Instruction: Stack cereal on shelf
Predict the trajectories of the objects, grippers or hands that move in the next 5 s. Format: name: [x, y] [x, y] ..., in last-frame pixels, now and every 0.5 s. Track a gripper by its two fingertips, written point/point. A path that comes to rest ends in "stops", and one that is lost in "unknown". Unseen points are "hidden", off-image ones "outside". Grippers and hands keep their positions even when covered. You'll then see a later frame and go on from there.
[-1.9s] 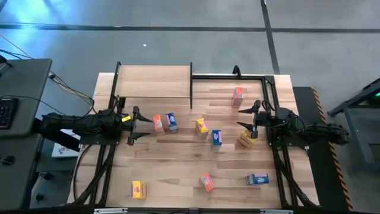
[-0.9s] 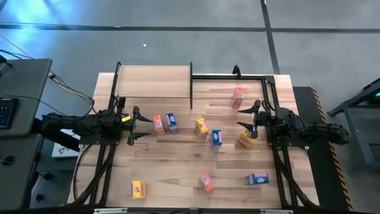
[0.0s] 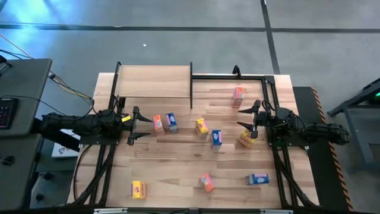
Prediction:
robot's left gripper: [153, 123]/[151, 134] [153, 123]/[151, 134] [153, 123]/[151, 134] [153, 123]/[151, 134] [153, 123]/[151, 134] [153, 123]/[151, 134] [153, 122]/[151, 133] [150, 110]/[151, 120] [149, 102]/[151, 111] [151, 96]/[157, 102] [150, 99]/[158, 103]

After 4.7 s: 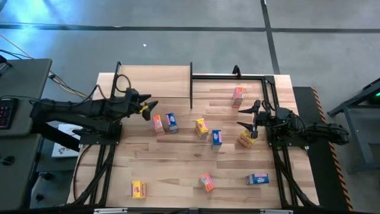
robot's left gripper: [151, 95]/[158, 101] [150, 104]/[158, 107] [150, 111]/[159, 114] [151, 116]/[161, 118] [152, 119]/[163, 120] [153, 121]/[164, 122] [153, 121]/[162, 122] [154, 121]/[160, 122] [154, 121]/[160, 122] [154, 118]/[160, 120] [154, 116]/[158, 119]

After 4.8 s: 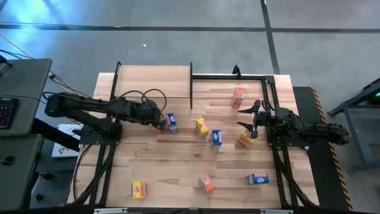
orange cereal box: [158, 123] [157, 119] [154, 112] [155, 95] [154, 70] [165, 51] [175, 55] [177, 68] [176, 71] stops
robot's left gripper: [154, 117]/[159, 120] [154, 114]/[157, 116] [149, 108]/[152, 111] [151, 92]/[153, 97] [148, 69]/[152, 74] [160, 50]/[164, 55] [171, 53]/[173, 59] [175, 66]/[176, 71] [176, 69]/[176, 74] [178, 71]/[178, 76] [177, 70]/[177, 77]

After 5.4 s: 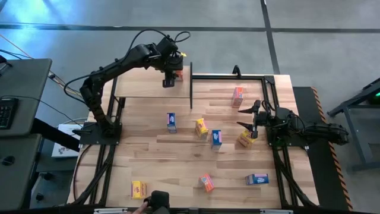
robot's left gripper: [178, 68]/[178, 76] [177, 64]/[177, 72] [170, 59]/[172, 68] [160, 64]/[162, 72] [161, 72]/[163, 80] [160, 73]/[162, 80] [163, 74]/[166, 82] [167, 75]/[169, 82] [169, 75]/[171, 82] [169, 74]/[171, 81] [163, 73]/[166, 81]

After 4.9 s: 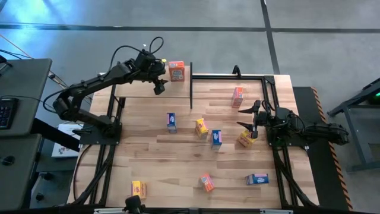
robot's left gripper: [164, 74]/[167, 81] [161, 76]/[164, 84] [162, 81]/[165, 89] [160, 93]/[162, 101] [162, 105]/[164, 112] [165, 106]/[167, 114] stops
robot's right gripper: [237, 122]/[238, 112] [237, 122]/[237, 112] [237, 122]/[238, 112] [237, 122]/[238, 112] [240, 118]/[240, 108] [253, 111]/[252, 101] [251, 105]/[250, 94] [247, 100]/[245, 87] [234, 93]/[236, 84] [226, 103]/[231, 98] [223, 115]/[230, 112]

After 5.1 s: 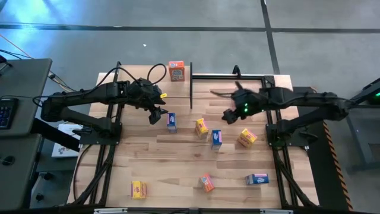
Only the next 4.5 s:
robot's right gripper: [221, 119]/[228, 116] [217, 130]/[226, 127] [215, 135]/[225, 133] [214, 134]/[223, 132] [214, 136]/[223, 135] [212, 139]/[222, 137] [211, 140]/[221, 138] [213, 142]/[221, 140] [214, 143]/[220, 141] [215, 146]/[220, 144]

